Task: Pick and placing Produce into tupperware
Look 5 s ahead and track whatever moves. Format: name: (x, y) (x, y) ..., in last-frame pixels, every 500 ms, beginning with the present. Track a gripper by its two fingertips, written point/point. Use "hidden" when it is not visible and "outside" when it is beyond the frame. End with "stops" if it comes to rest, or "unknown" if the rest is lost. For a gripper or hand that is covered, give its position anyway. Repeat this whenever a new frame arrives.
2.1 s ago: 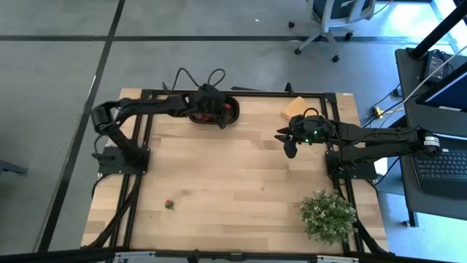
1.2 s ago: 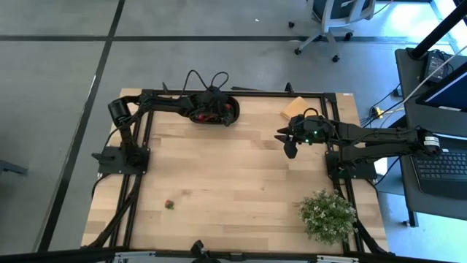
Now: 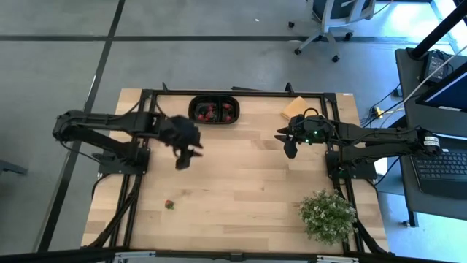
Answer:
robot's left gripper: (203, 148)/(202, 155) (192, 180)/(189, 192) (176, 196)/(171, 208) (173, 195)/(168, 207) (173, 199)/(168, 210) (173, 201)/(170, 209) (171, 203)/(167, 210) (174, 197)/(173, 202) (190, 176)/(190, 177) (185, 166)/(185, 166) (182, 162)/(183, 165)

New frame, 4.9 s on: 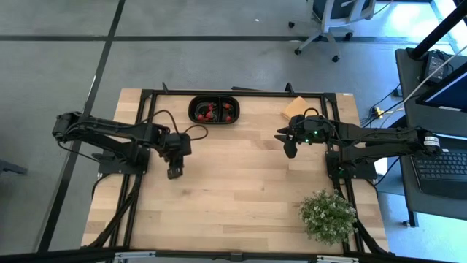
robot's left gripper: (183, 165)/(183, 167) (179, 161)/(180, 167) (173, 161)/(178, 171) (170, 165)/(175, 175) (174, 169)/(178, 179) (175, 172)/(179, 181) (174, 174)/(176, 179) (189, 163)/(191, 168) (214, 109)/(217, 113) (217, 97)/(220, 101) (216, 103)/(220, 106)

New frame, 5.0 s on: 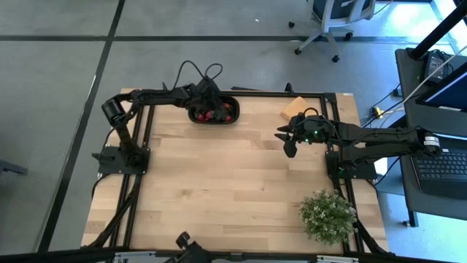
robot's left gripper: (216, 103)/(220, 106) (211, 109)/(215, 112) (212, 107)/(216, 111) (209, 106)/(216, 112) (198, 90)/(205, 97) (178, 103)/(183, 112) (172, 110)/(176, 118) (174, 114)/(179, 121) stops
robot's right gripper: (275, 135)/(277, 130) (275, 133)/(278, 128) (275, 132)/(278, 127) (275, 132)/(277, 126) (284, 117)/(287, 112) (296, 112)/(299, 108) (300, 116)/(303, 112) (301, 118)/(303, 114) stops

